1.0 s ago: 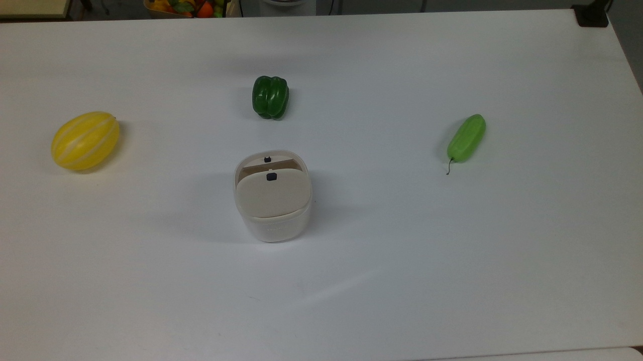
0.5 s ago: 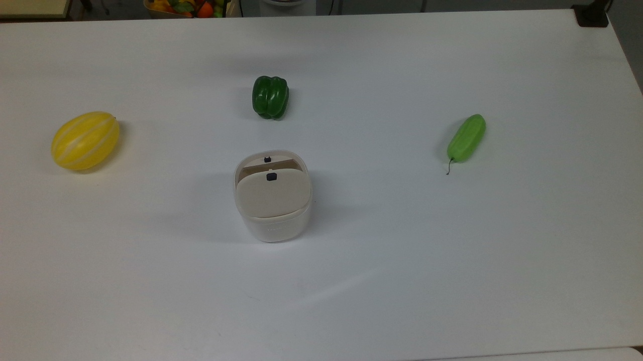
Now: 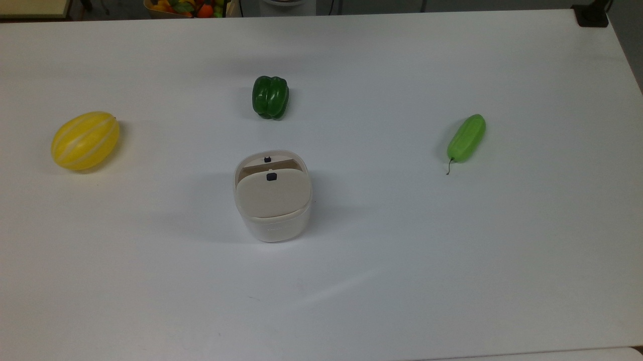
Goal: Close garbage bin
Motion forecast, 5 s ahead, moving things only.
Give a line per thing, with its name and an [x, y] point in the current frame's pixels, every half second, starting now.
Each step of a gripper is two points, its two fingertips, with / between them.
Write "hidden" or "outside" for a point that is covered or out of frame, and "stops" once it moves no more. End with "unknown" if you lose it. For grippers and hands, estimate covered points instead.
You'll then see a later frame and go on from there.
gripper: [161, 5]/[209, 4] [190, 12]/[198, 11] [201, 60]/[202, 60] [235, 130]/[237, 130] [263, 189]/[265, 189] [274, 198]/[276, 198] [273, 174]/[275, 174] [272, 170]/[274, 170] [272, 171]/[274, 171] [272, 170]/[273, 169] [223, 103]/[229, 102]

